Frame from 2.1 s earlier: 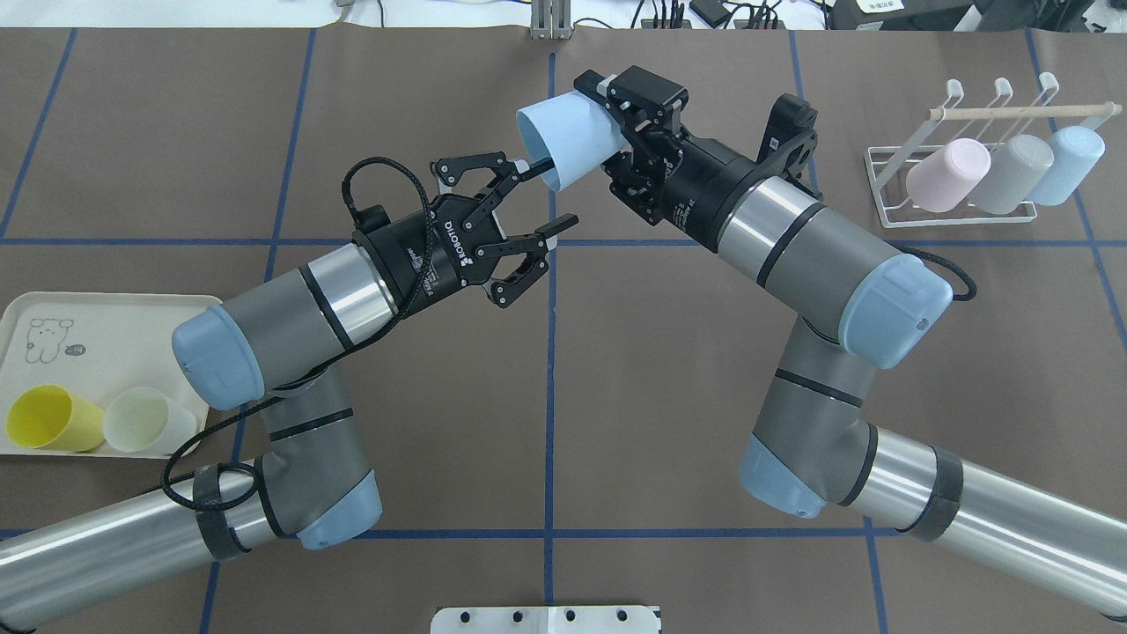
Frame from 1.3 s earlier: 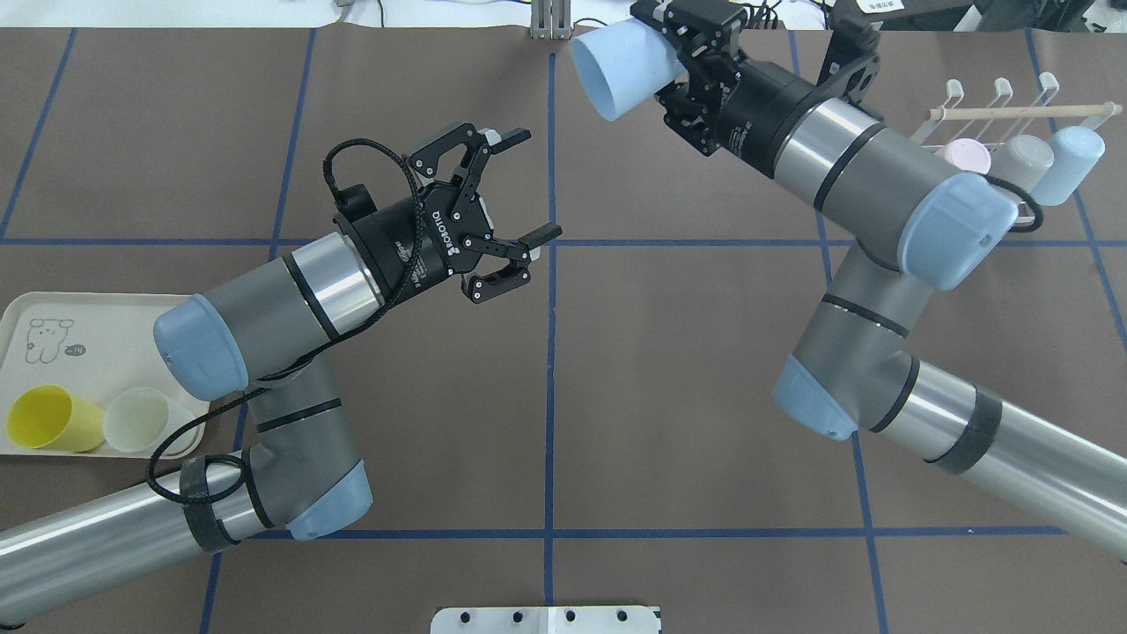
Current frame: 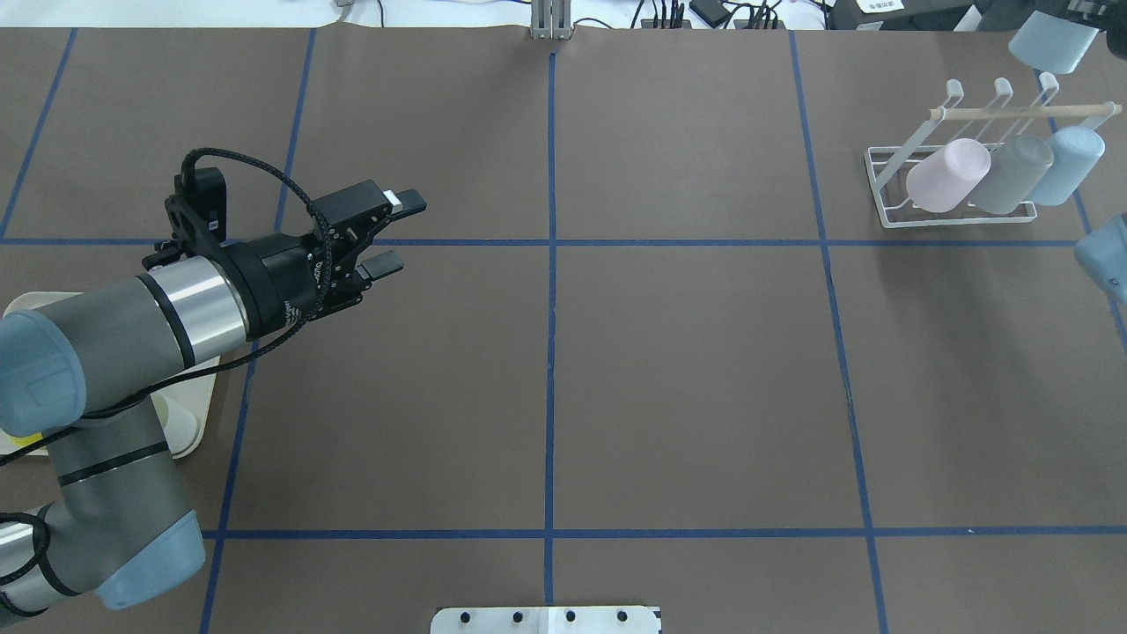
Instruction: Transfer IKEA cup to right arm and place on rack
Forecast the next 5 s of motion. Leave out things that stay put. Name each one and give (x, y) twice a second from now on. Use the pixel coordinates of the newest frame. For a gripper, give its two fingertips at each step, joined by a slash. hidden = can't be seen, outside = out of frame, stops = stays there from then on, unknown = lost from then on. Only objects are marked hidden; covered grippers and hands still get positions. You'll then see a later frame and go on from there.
light blue cup: (1057, 37) (1076, 46) (1085, 49) (1076, 59) (1068, 68) (1048, 85) (1025, 104) (1025, 104) (1025, 104) hidden hidden
robot's left gripper: (399, 254)/(419, 200) (394, 257)/(415, 205) (394, 259)/(416, 207) (394, 259)/(416, 207) (394, 259)/(415, 207) (394, 259)/(416, 207) (383, 256)/(406, 203) (267, 222)/(309, 187) (79, 256)/(135, 262) outside/(39, 342) outside/(11, 380)
robot's right gripper: outside/(1088, 3) (1054, 10)/(1105, 12) (1059, 25)/(1110, 24) (1056, 34)/(1107, 33) (1043, 45)/(1093, 43) (1036, 54)/(1105, 49) (1070, 20)/outside outside outside/(1015, 14) (851, 34)/(890, 78) (797, 67)/(837, 110)

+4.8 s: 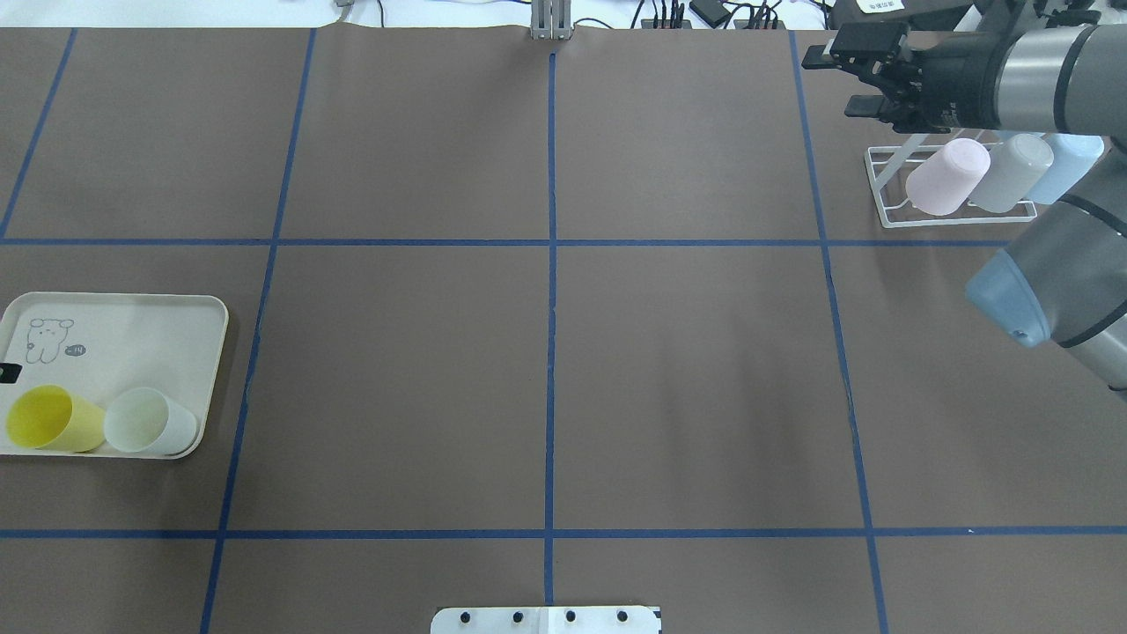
yellow cup: (56, 419) (56, 419) (56, 419) (51, 414) (21, 379) (16, 293) (116, 190) (261, 141) (400, 118) (428, 84) (481, 93)
robot's left gripper: outside/(17, 371) outside/(12, 390) outside/(36, 412) (14, 396)/(39, 411) outside outside (43, 171)/(45, 170) (291, 174)/(291, 173) (400, 152)/(400, 151) (411, 124)/(410, 122) (466, 138)/(466, 136)
robot's right gripper: (806, 61)/(845, 105) (794, 71)/(834, 114) (799, 77)/(838, 120) (800, 78)/(839, 121) (799, 77)/(838, 119) (797, 76)/(837, 118) (788, 77)/(828, 119) (740, 77)/(778, 124) (629, 93)/(658, 151) (578, 86)/(599, 153) (569, 75)/(589, 146)

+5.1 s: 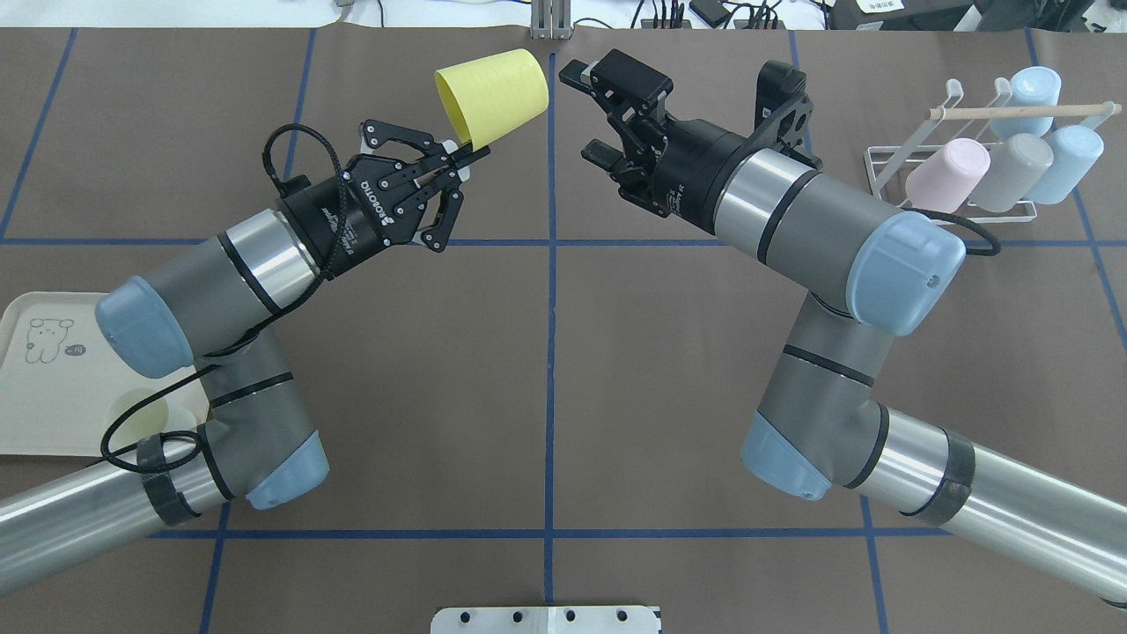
yellow cup: (493, 95) (535, 115) (557, 122) (560, 129) (562, 130) (557, 123) (550, 109) (608, 67) (716, 48) (835, 27) (941, 11)
robot's left gripper: (484, 143)/(483, 142) (524, 161)/(523, 159) (546, 168)/(545, 166) (549, 173)/(548, 171) (551, 175)/(550, 173) (559, 196)/(544, 160) (556, 230)/(523, 147) (534, 227)/(500, 141) (430, 188)/(399, 102) (309, 118)/(297, 31) (251, 106)/(246, 26)
robot's right gripper: (567, 74)/(587, 145) (566, 72)/(586, 143) (564, 75)/(584, 145) (560, 79)/(580, 150) (559, 81)/(578, 150) (552, 78)/(565, 133) (547, 65)/(560, 121) (598, 14)/(608, 74) outside/(715, 45) outside/(861, 22) outside

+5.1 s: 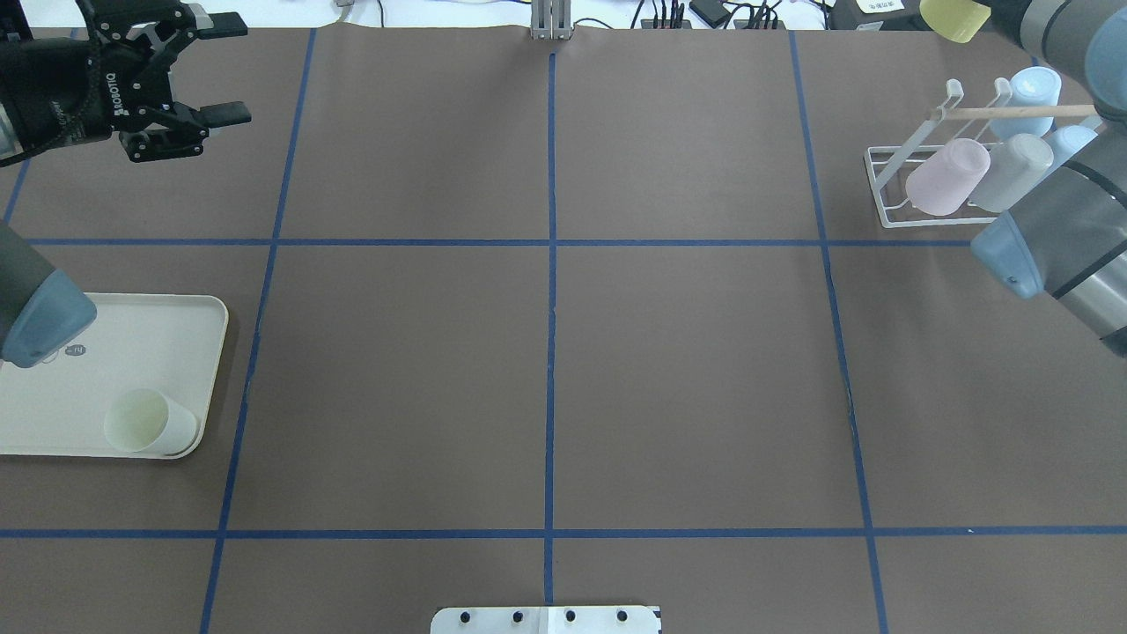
yellow cup: (961, 9) (993, 24) (1016, 38) (1014, 52) (1003, 65) (992, 74) (1005, 81) (1020, 78) (988, 99) stops
robot's left gripper: (248, 107)/(243, 28) (242, 111)/(238, 33) (242, 113)/(237, 35) (240, 117)/(235, 39) (236, 124)/(232, 47) (236, 125)/(232, 49) (239, 125)/(234, 48) (239, 125)/(234, 47) (238, 124)/(233, 47) (221, 131)/(215, 55) (125, 180)/(133, 126)
robot's right gripper: outside outside (991, 19)/(1043, 19) (996, 41)/(1048, 40) (976, 54)/(1027, 52) (962, 65)/(1012, 63) (978, 69)/(1029, 65) (1001, 63)/(1053, 59) (997, 67)/(1068, 60) (1011, 43)/(1079, 37) (1026, 2)/(1098, 0)

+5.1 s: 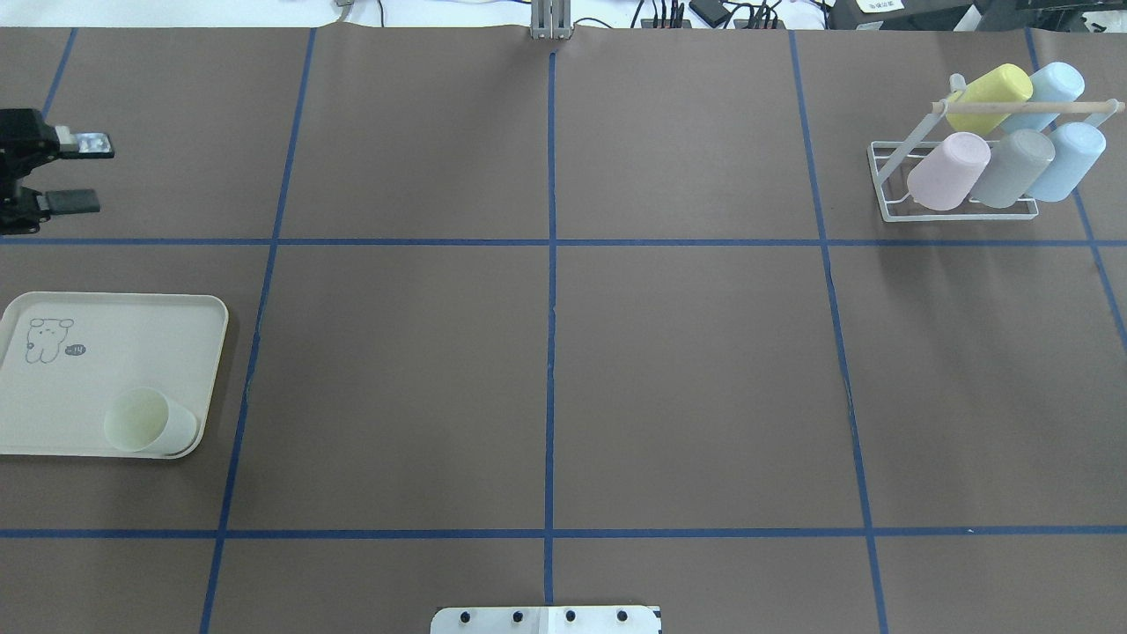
white cup: (150, 421) (150, 421) (150, 421) (150, 421) (150, 421) (150, 421) (150, 421) (151, 419) (147, 414) (131, 363) (165, 272)
robot's left gripper: (105, 194)/(116, 145) (52, 282)/(81, 255) (88, 367)/(129, 350) (98, 411)/(150, 396) (85, 415)/(137, 405) (92, 419)/(139, 411) (100, 421)/(135, 415) (113, 420)/(131, 416) (116, 416)/(118, 416) (81, 387)/(83, 387) (135, 269)/(136, 268)
robot's right gripper: (1020, 1)/(1093, 1) (968, 54)/(1031, 56) (938, 92)/(996, 97) (922, 97)/(979, 110) (921, 97)/(978, 110) (920, 97)/(977, 109) (920, 95)/(977, 108) (919, 94)/(976, 107) (919, 94)/(976, 107) (918, 94)/(975, 106) (882, 58)/(939, 82)

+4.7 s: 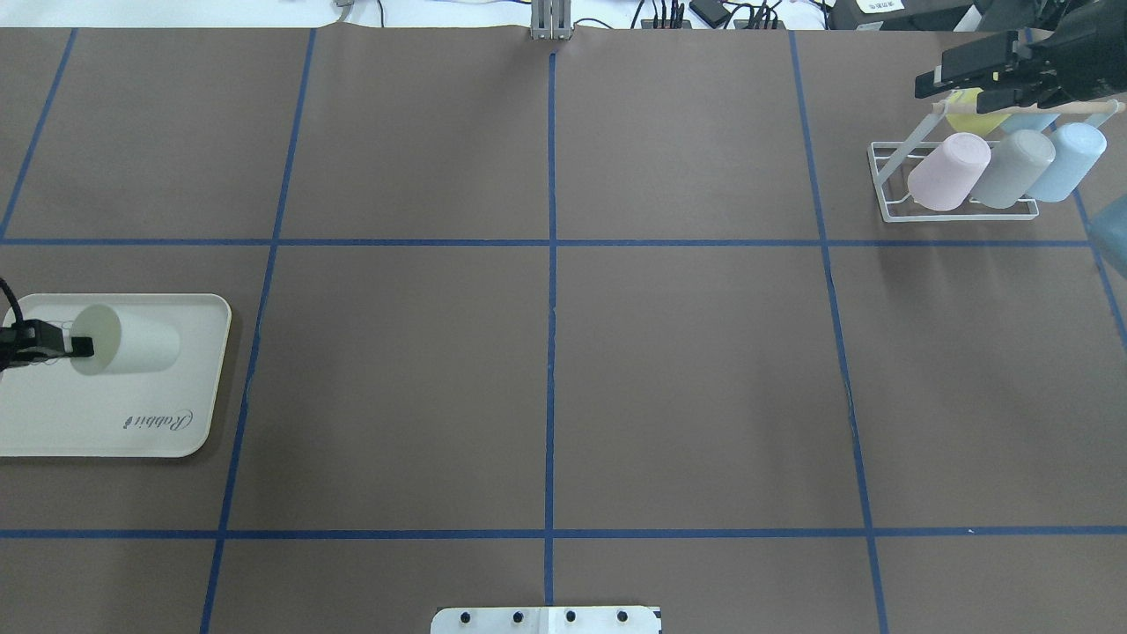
white cup: (125, 340) (187, 234) (249, 127) (315, 67) (381, 23) (436, 35) (486, 67) (510, 83) (526, 96) (538, 105) (536, 100)
robot's left gripper: (89, 350)/(90, 350) (164, 226)/(165, 226) (224, 143)/(225, 142) (306, 86)/(306, 84) (382, 51)/(381, 49) (413, 76)/(411, 74) (481, 115)/(480, 112) (509, 133)/(508, 131) (525, 141)/(525, 139) (534, 154)/(533, 152) (538, 164)/(533, 151)
robot's right gripper: (914, 89)/(972, 103) (847, 33)/(904, 64) (708, 11)/(760, 64) (650, 1)/(684, 75) (611, 14)/(635, 95) (545, 56)/(570, 133) (525, 51)/(551, 128) (532, 45)/(555, 124) (533, 45)/(555, 124) (532, 45)/(554, 121) (533, 45)/(547, 107)

